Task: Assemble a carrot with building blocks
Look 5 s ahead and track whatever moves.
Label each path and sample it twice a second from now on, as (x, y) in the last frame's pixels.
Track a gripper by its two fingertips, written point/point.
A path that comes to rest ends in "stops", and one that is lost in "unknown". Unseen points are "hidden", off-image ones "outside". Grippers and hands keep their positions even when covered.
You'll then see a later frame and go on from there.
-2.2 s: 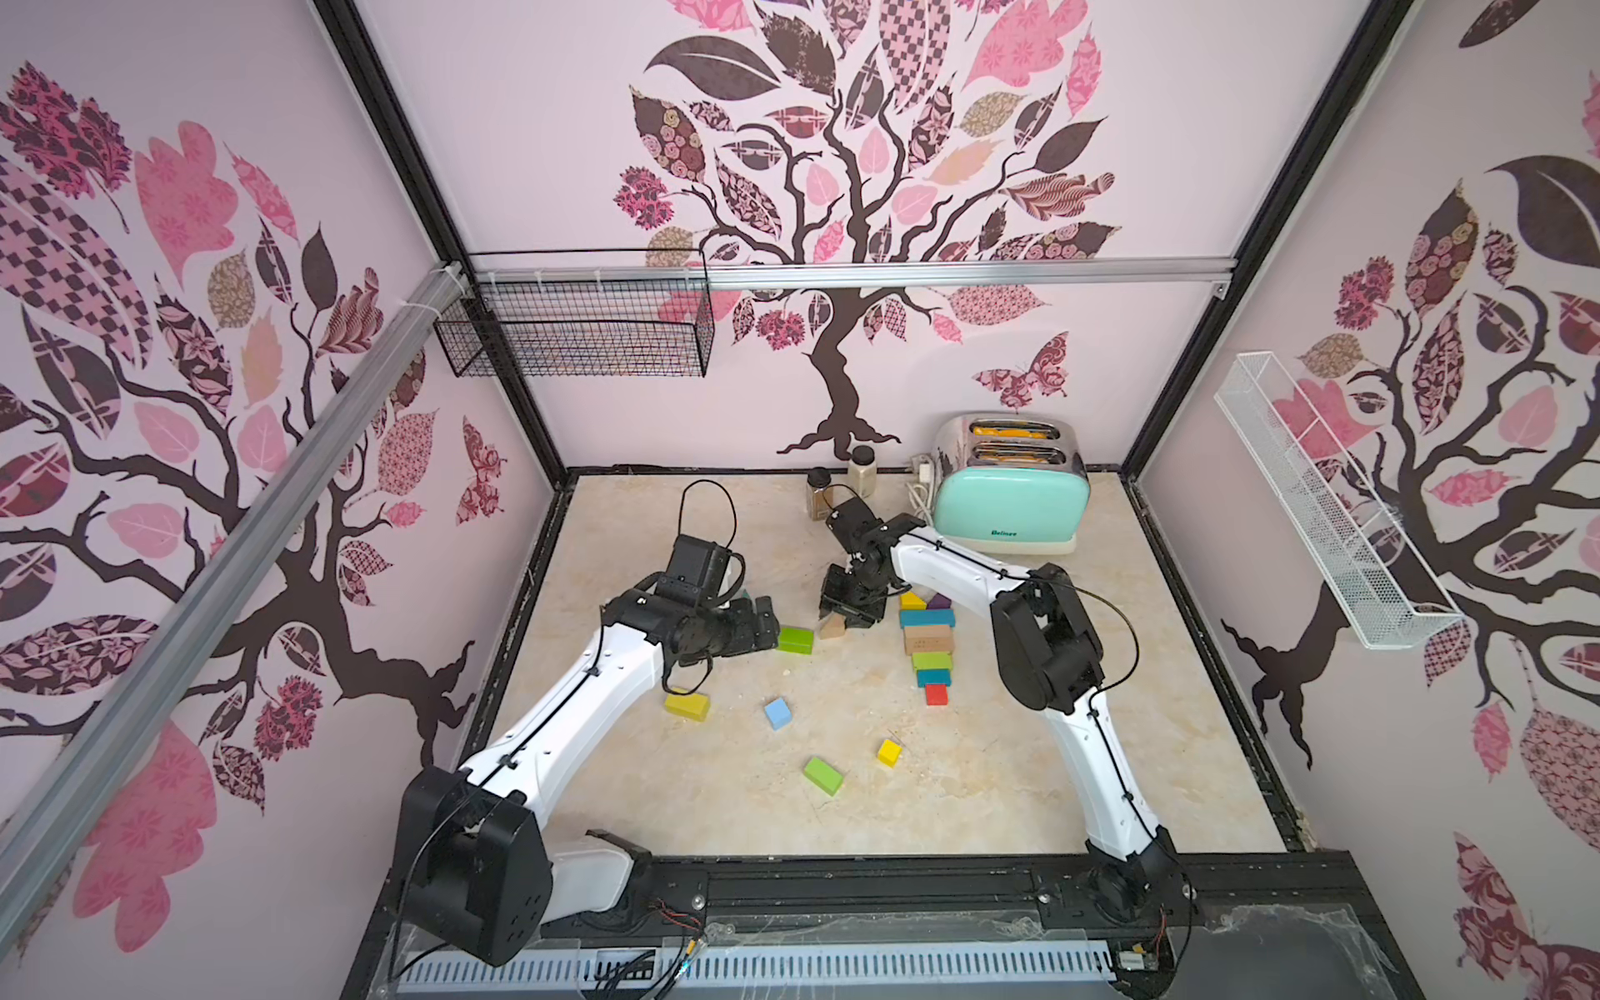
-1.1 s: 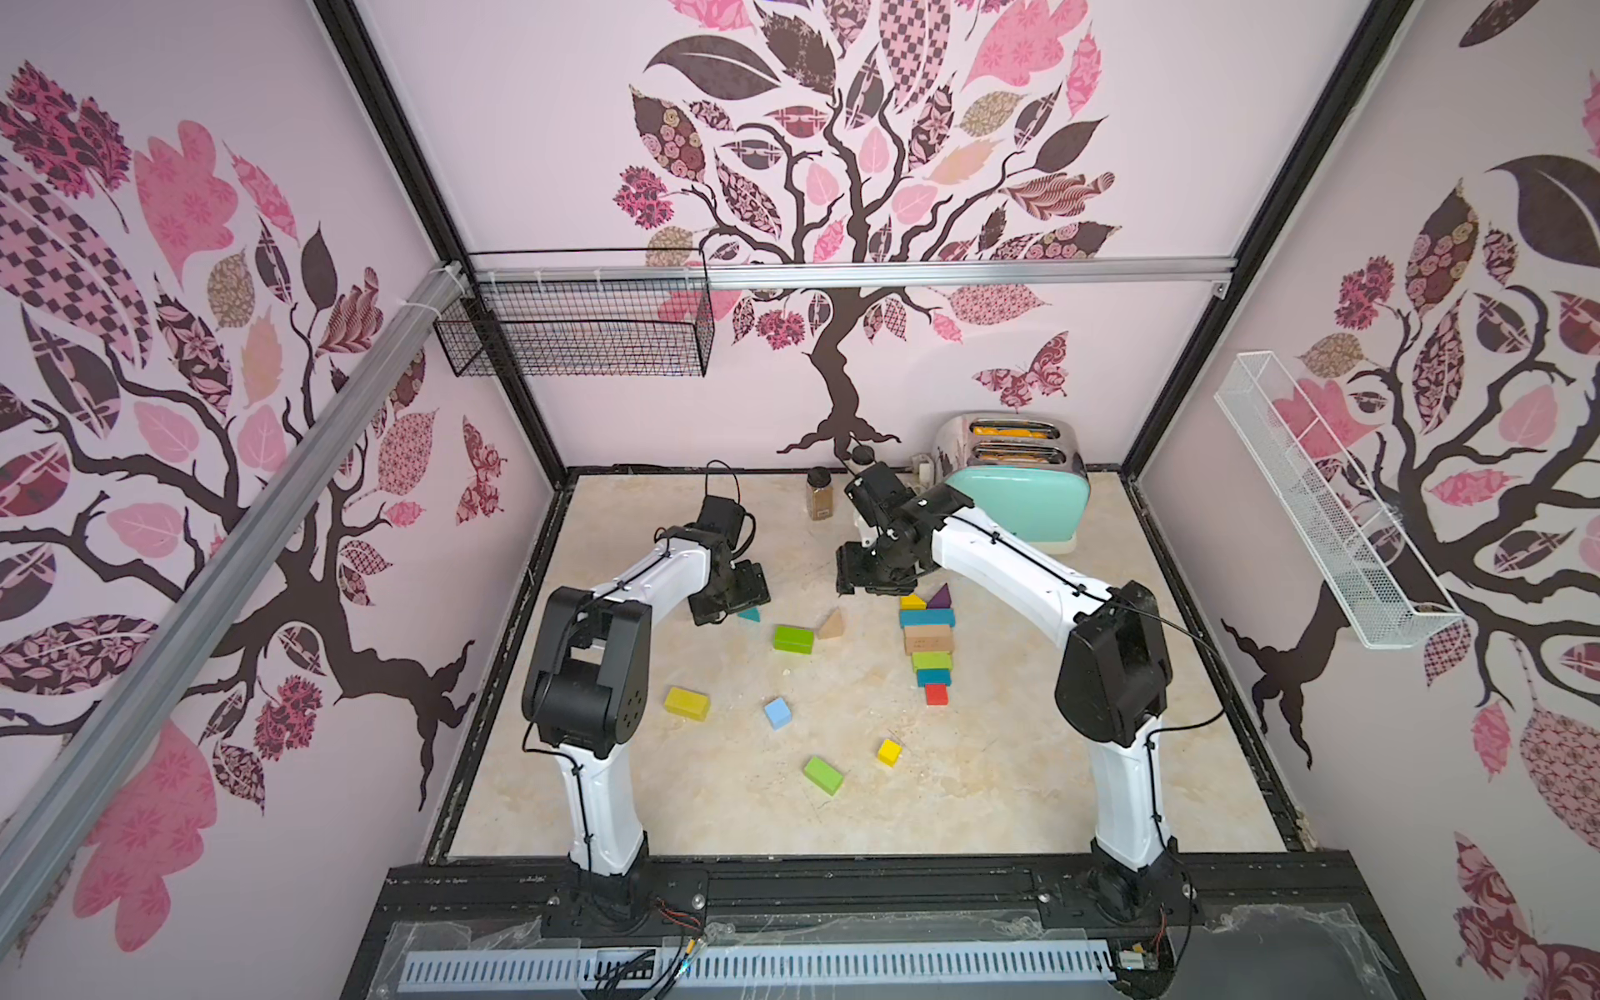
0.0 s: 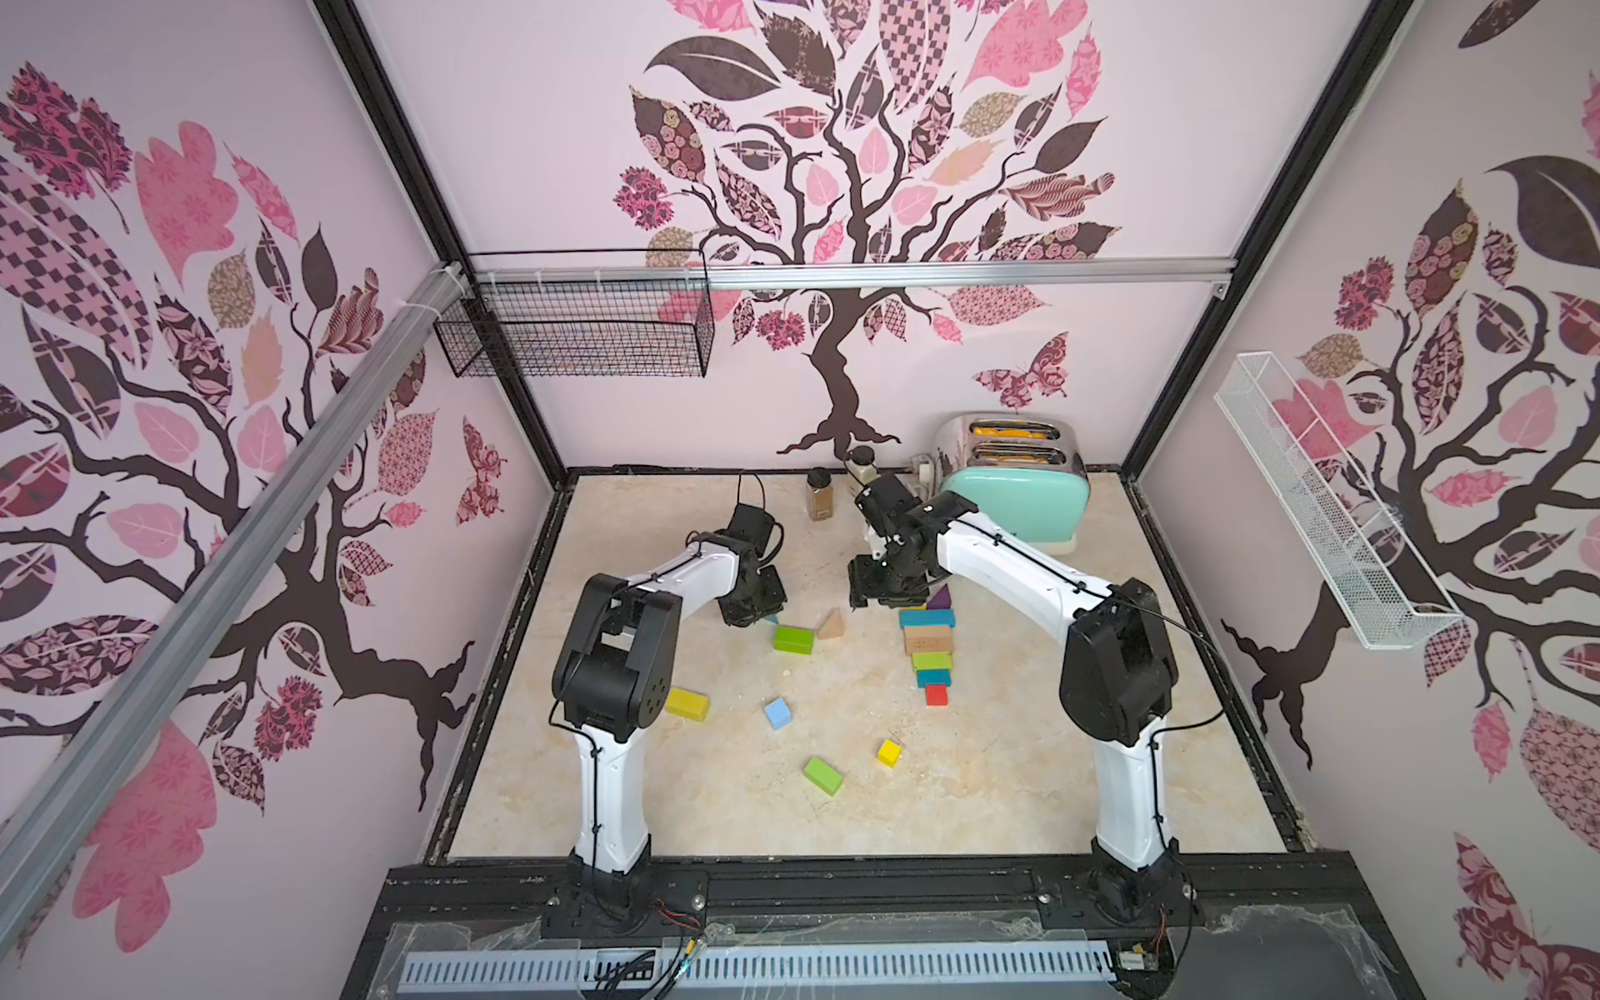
robot's right gripper: (851, 602)/(888, 602) (851, 607)/(887, 607) (848, 607)/(883, 608) (840, 638)/(868, 635) (829, 634)/(857, 631) (823, 632)/(849, 629) (824, 614)/(856, 612) (822, 607)/(848, 611) stops

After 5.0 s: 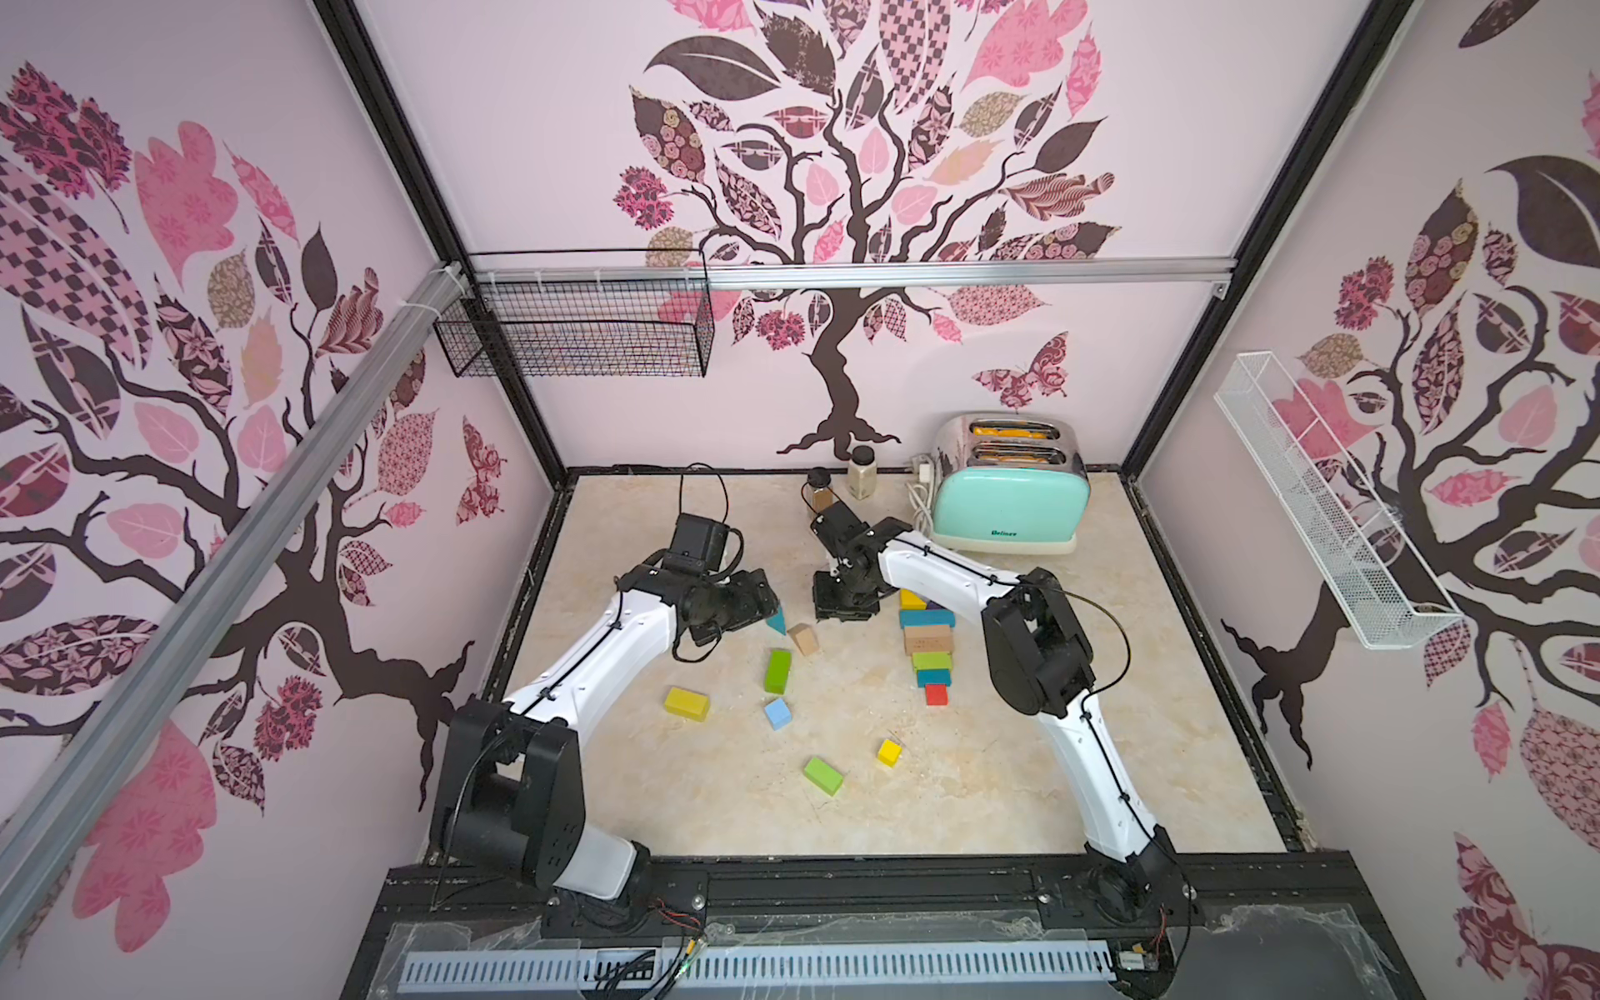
robot's right gripper: (816, 615)/(839, 617) (801, 625)/(834, 619) (790, 641)/(819, 631) (797, 638)/(814, 634) (808, 629)/(823, 641) (808, 627)/(832, 642) (785, 627)/(824, 631) (794, 633)/(831, 635) (793, 633)/(825, 636) (804, 638)/(828, 639) (811, 637)/(827, 637)

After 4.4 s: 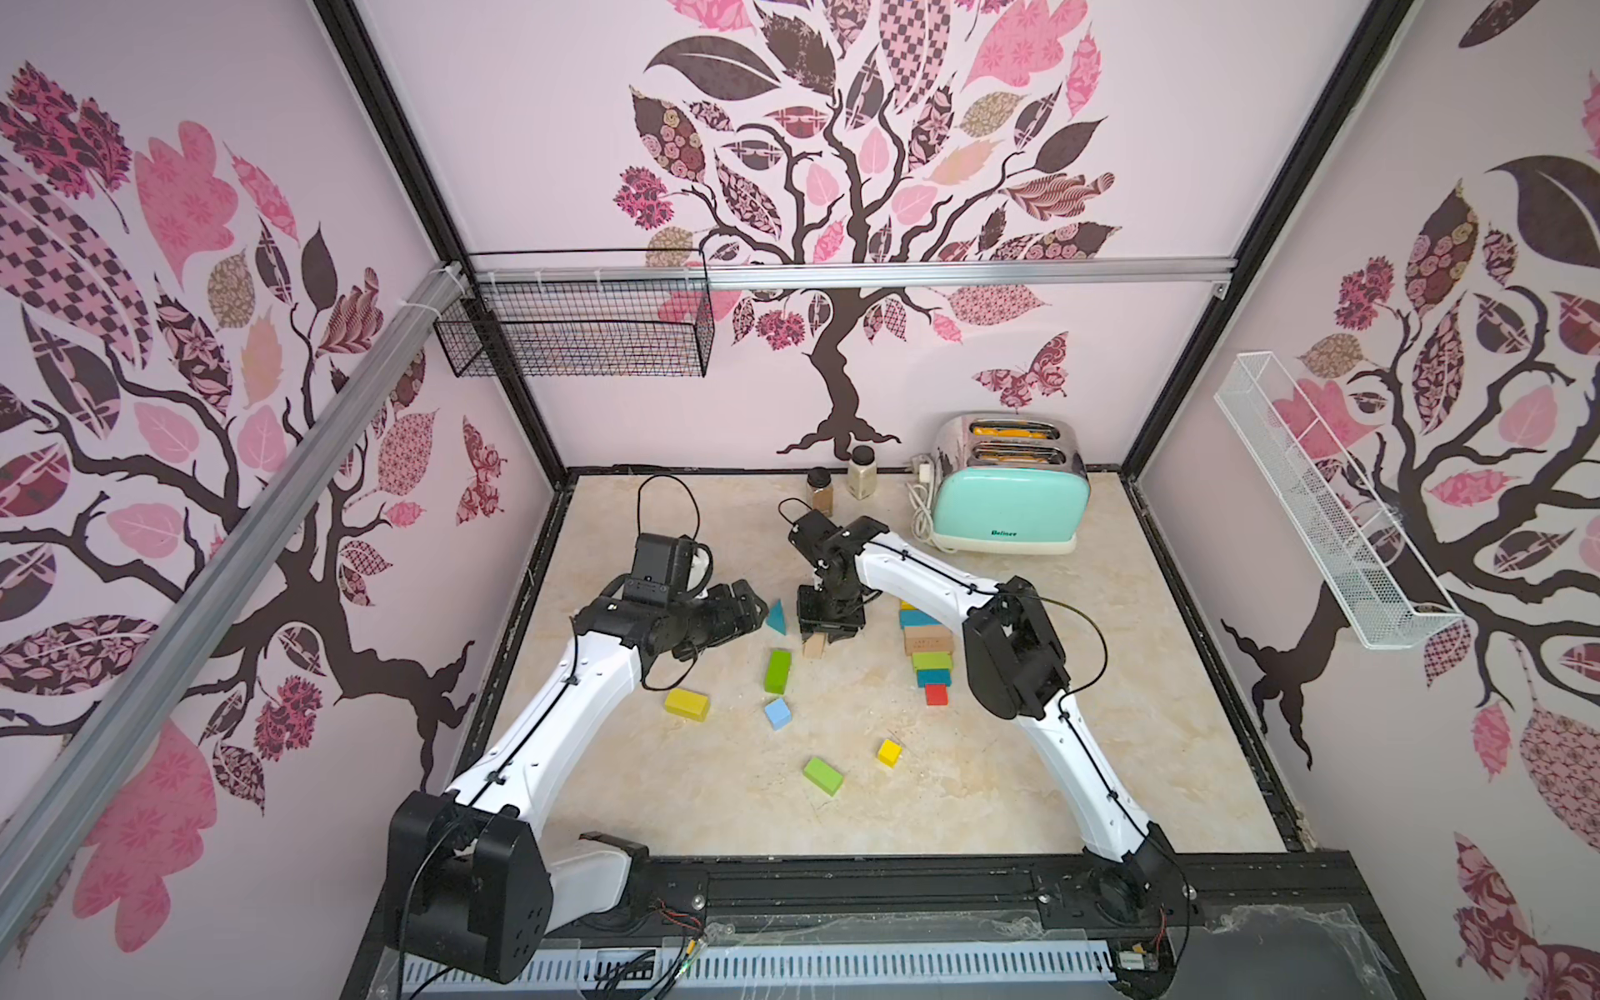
natural wood triangular block: (815, 642) (822, 636) (824, 623) (806, 586) (788, 550) stops
robot's left gripper: (720, 630)/(766, 610) (721, 630)/(767, 610) (746, 632)/(785, 612) (765, 613)/(795, 592) (766, 592)/(788, 568) (766, 563)/(782, 535) (763, 564)/(796, 558) (769, 558)/(802, 559) (773, 557)/(806, 559) (770, 537)/(804, 540) (759, 553)/(796, 557)
robot's right gripper: (802, 638)/(827, 640) (810, 636)/(826, 637) (817, 612)/(831, 619) (784, 567)/(792, 579) (778, 540)/(783, 554) stops

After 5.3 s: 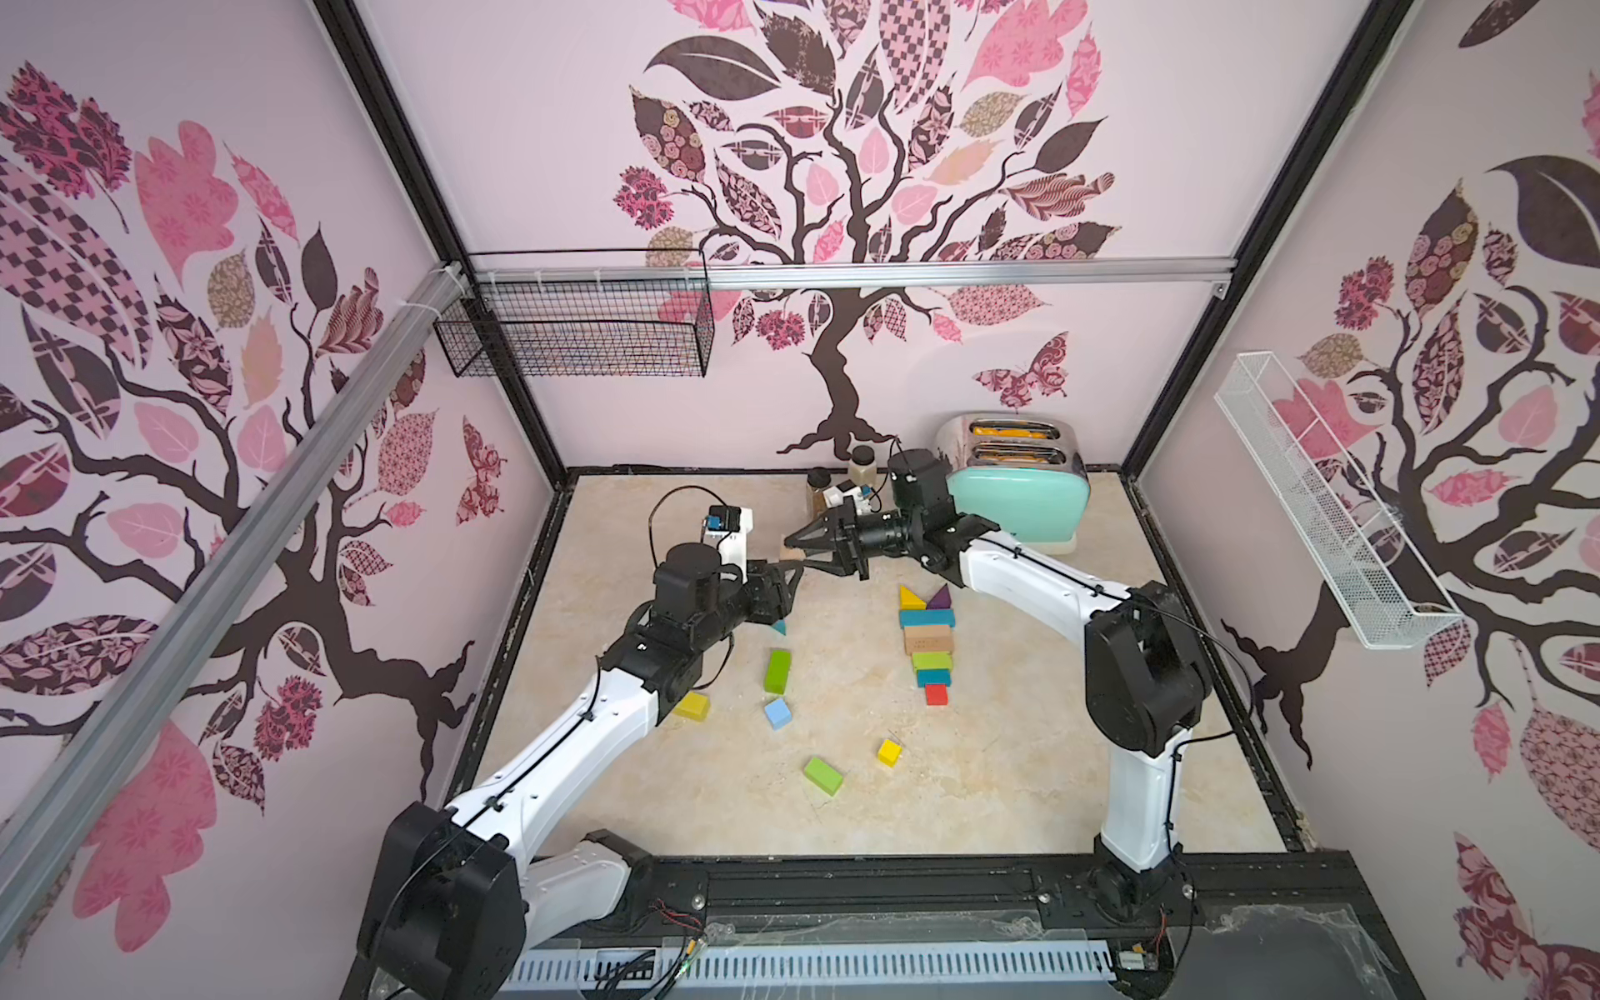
natural wood triangular block: (792, 555) (792, 557) (792, 557) (792, 573) (799, 596) (820, 613) (840, 617) (845, 618) (847, 609) (843, 617) (834, 621)
robot's left gripper: (768, 564)/(803, 567) (777, 553)/(805, 555) (788, 551)/(805, 552) (787, 568)/(801, 570) (797, 597)/(809, 601) (814, 612)/(824, 617) (830, 624)/(840, 630) (831, 623)/(844, 631) (817, 623)/(849, 641) (761, 607)/(803, 613) (757, 628)/(798, 629)
robot's right gripper: (785, 544)/(790, 559) (785, 546)/(790, 560) (784, 544)/(790, 559) (787, 562)/(799, 583) (805, 560)/(824, 580) (820, 597)/(845, 612) (820, 615)/(842, 629) (830, 617)/(844, 625) (837, 603)/(851, 608) (828, 616)/(844, 616) (827, 614)/(842, 613)

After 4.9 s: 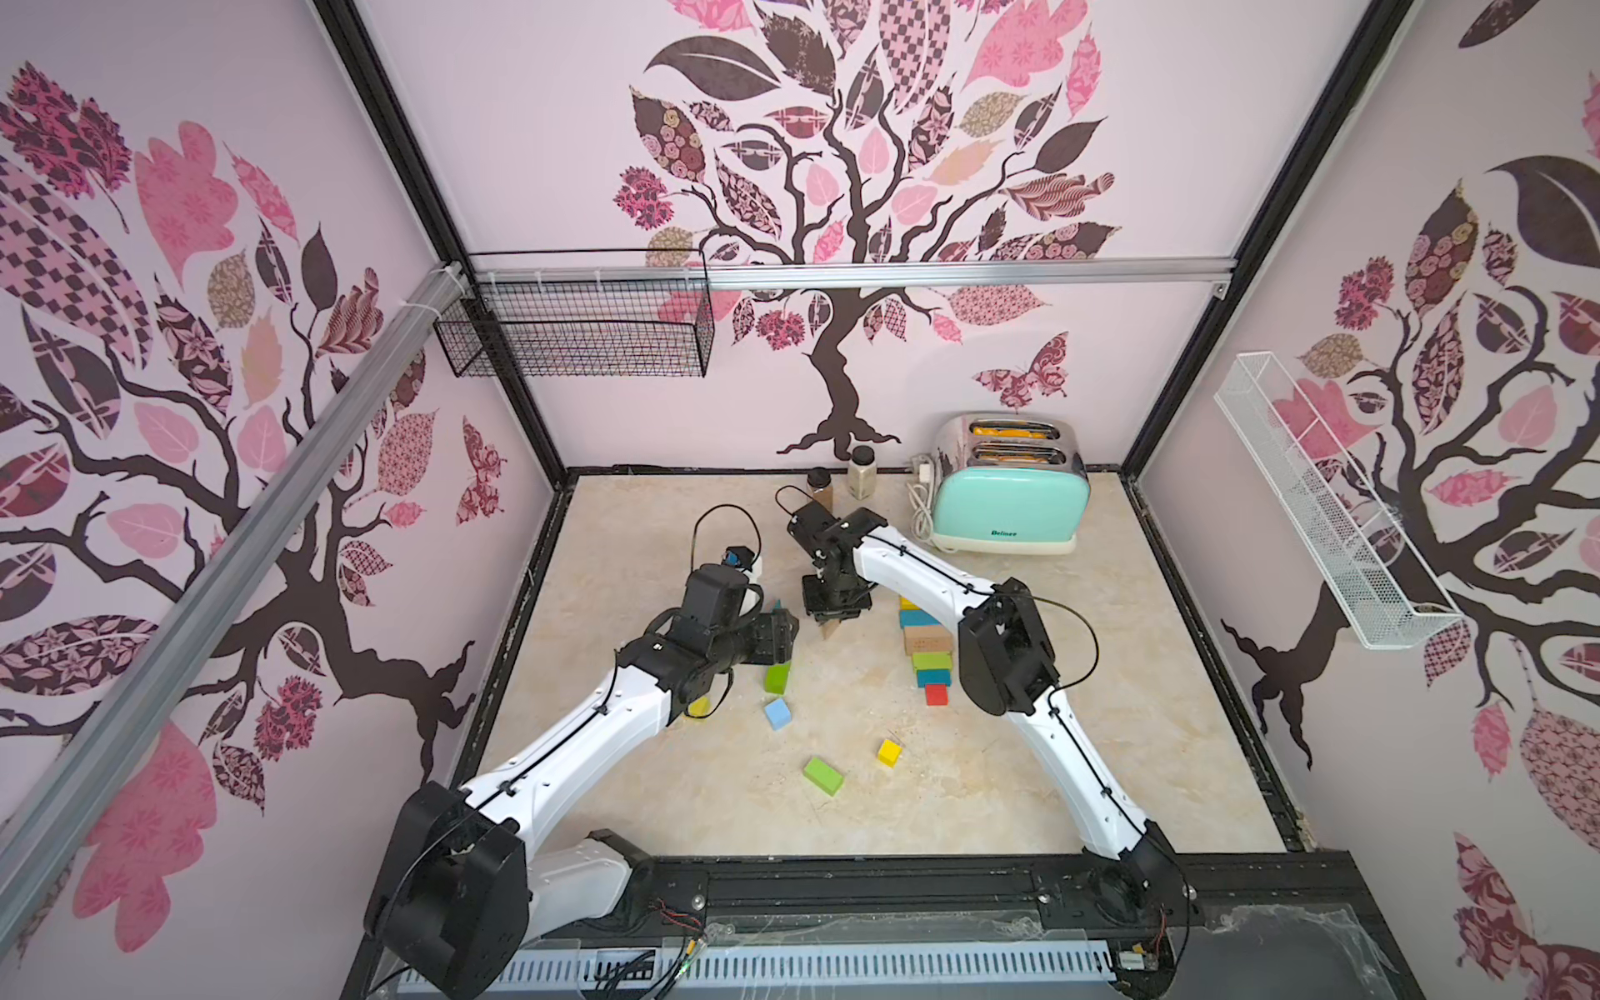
teal triangular block: hidden (777, 618) (777, 618) (777, 618) (777, 619) (777, 622) (789, 623) (804, 623) (810, 621) hidden hidden
robot's left gripper: (757, 624)/(798, 625) (752, 634)/(797, 635) (743, 629)/(787, 624) (747, 622)/(777, 615) (752, 610)/(791, 600) (761, 618)/(788, 610) (778, 617)/(795, 611) (797, 617)/(813, 611) (793, 621)/(823, 609) (721, 587)/(765, 564) (688, 626)/(742, 601)
robot's right gripper: (822, 618)/(837, 616) (830, 612)/(850, 611) (823, 603)/(855, 603) (825, 569)/(884, 564) (850, 574)/(908, 572) (850, 579)/(906, 579) (849, 577)/(905, 577) (850, 581)/(907, 582) (849, 582)/(906, 582) (806, 606)/(858, 597) (763, 677)/(808, 662)

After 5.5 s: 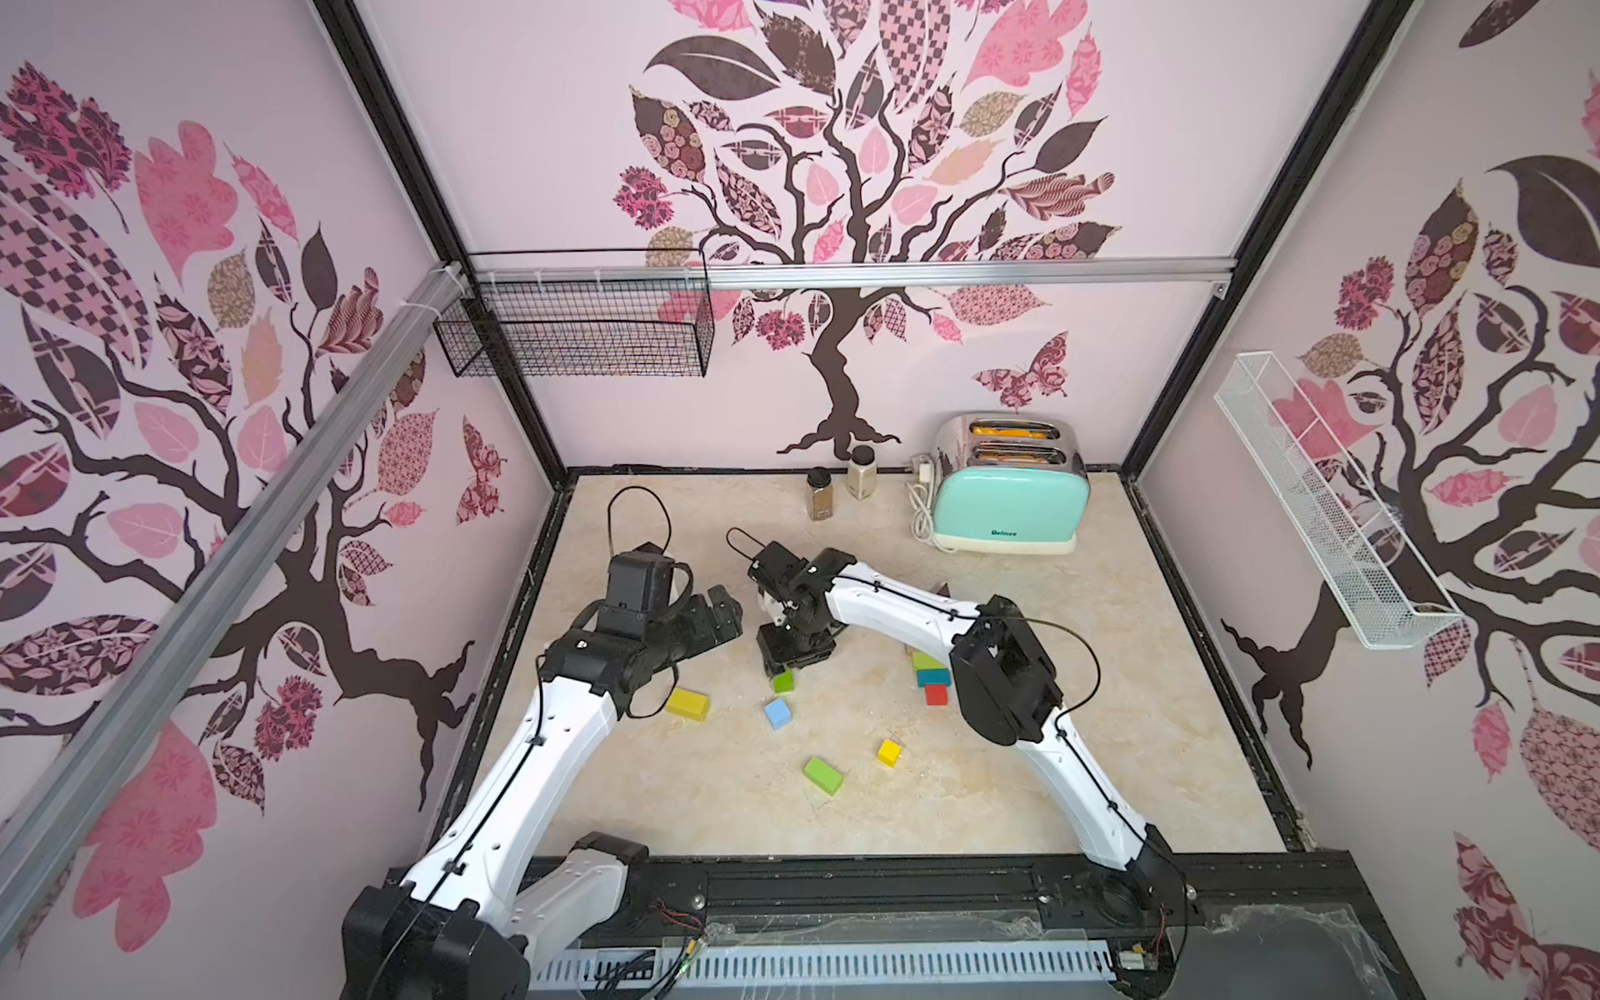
green rectangular block: (780, 672) (797, 668) (814, 663) hidden hidden hidden hidden hidden (825, 640) hidden hidden
robot's left gripper: (684, 635)/(740, 610) (690, 634)/(745, 610) (697, 623)/(751, 598) (698, 625)/(751, 596) (681, 648)/(734, 614) (670, 673)/(725, 638) (661, 686)/(718, 651) (655, 708)/(712, 670) (663, 690)/(724, 674) (670, 684)/(730, 681) (660, 701)/(721, 695)
robot's right gripper: (766, 674)/(794, 666) (815, 677)/(829, 667) (809, 670)/(822, 654) (807, 670)/(835, 641) (791, 685)/(817, 673) (794, 682)/(821, 675) (800, 670)/(827, 664) (791, 666)/(835, 657) (787, 630)/(841, 613) (795, 644)/(849, 627) (800, 652)/(854, 637)

